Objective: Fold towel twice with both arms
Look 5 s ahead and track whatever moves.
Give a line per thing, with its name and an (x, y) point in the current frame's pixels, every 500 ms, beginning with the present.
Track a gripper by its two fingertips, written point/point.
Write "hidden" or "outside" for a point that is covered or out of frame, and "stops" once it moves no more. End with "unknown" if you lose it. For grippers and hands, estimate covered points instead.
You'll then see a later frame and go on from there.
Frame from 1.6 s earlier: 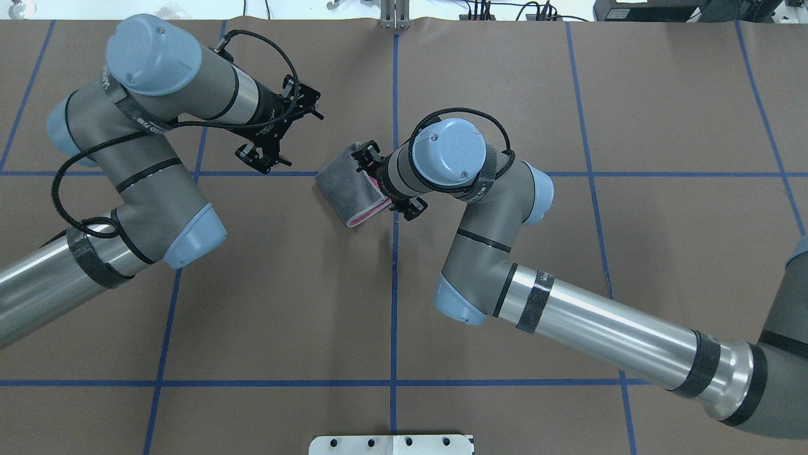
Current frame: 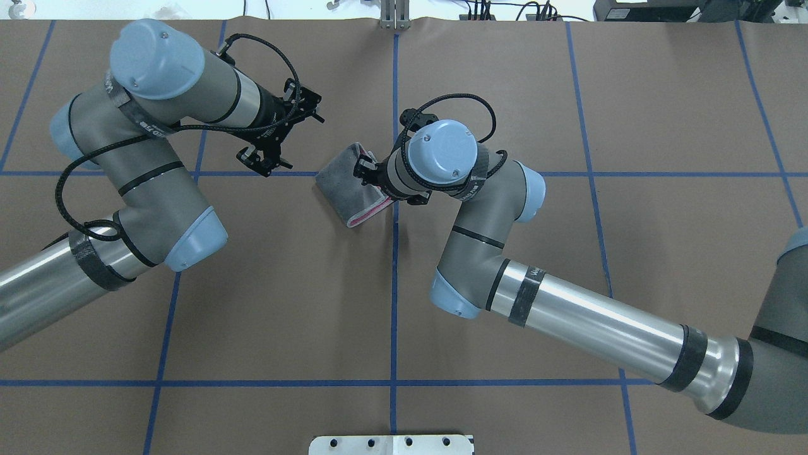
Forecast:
folded gray and pink towel: (353, 186) (353, 186) (353, 186) (353, 186) (353, 186) (353, 186) (355, 186) (360, 187) (366, 188) (373, 187) (377, 187)
robot's right gripper: (367, 181)/(393, 195) (363, 180)/(389, 193) (366, 183)/(392, 196) (367, 186)/(391, 198) (369, 190)/(388, 199) (378, 194)/(380, 195) (385, 188)/(385, 188) (394, 189)/(395, 189) (405, 191)/(405, 191) (413, 183)/(414, 183) (423, 178)/(424, 179)

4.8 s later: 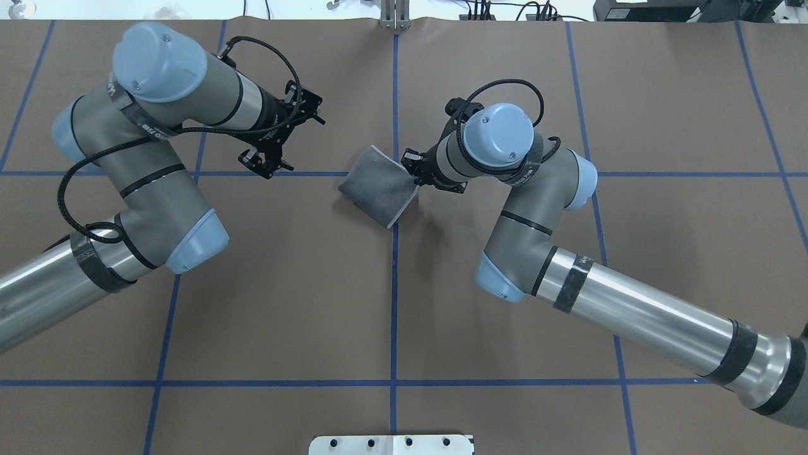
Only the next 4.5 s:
robot's left gripper: (291, 166)/(320, 124) (291, 166)/(320, 124) (291, 163)/(319, 120) (232, 160)/(268, 121) (41, 186)/(95, 178) outside outside outside outside outside
robot's right gripper: (420, 181)/(420, 181) (423, 174)/(425, 175) (407, 162)/(433, 176) (472, 134)/(511, 155) (636, 134)/(679, 141) (777, 148)/outside outside outside outside outside

